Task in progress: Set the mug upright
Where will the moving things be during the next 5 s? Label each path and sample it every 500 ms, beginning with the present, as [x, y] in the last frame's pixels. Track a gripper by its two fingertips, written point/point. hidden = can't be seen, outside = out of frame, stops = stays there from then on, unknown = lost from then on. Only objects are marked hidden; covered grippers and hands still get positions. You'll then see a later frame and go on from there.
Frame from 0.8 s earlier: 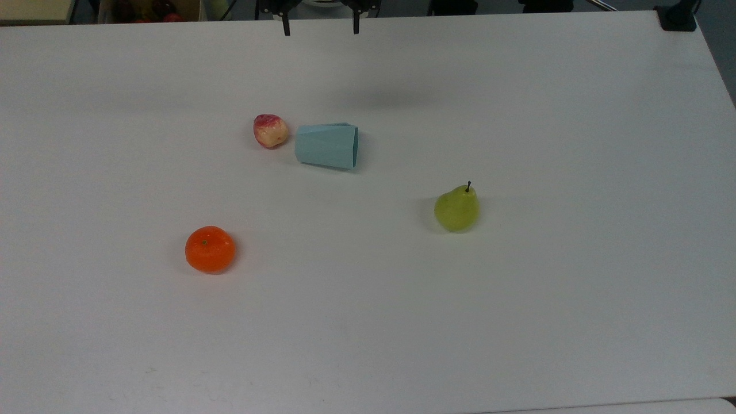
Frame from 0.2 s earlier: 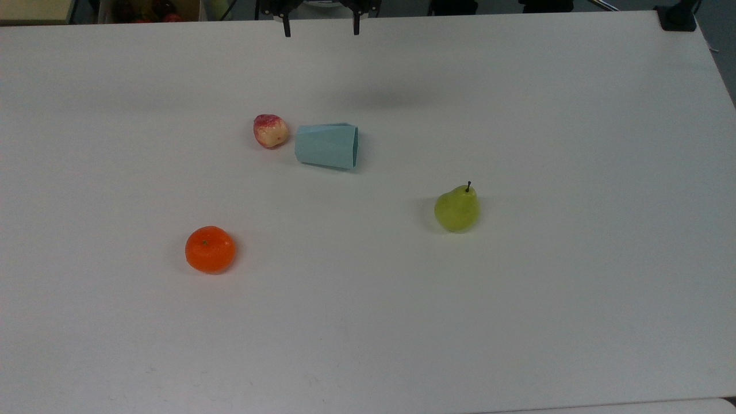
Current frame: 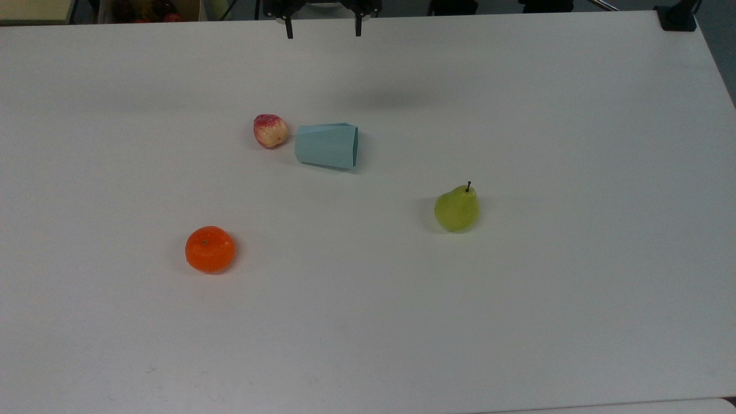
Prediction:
light blue faceted mug: [328, 146] [328, 146] [328, 146] [327, 146] [325, 146] [326, 139] [347, 137] [387, 153] [393, 171] [373, 171] [371, 168]
gripper: [293, 35]/[354, 34] [303, 57]/[359, 65] [319, 97]/[363, 112] [322, 119]/[358, 138] [309, 128]/[330, 140] [312, 128]/[315, 130] [318, 126]/[322, 128] [379, 153]/[384, 153] [363, 176]/[368, 174] [343, 184]/[366, 176] [326, 164]/[376, 153]

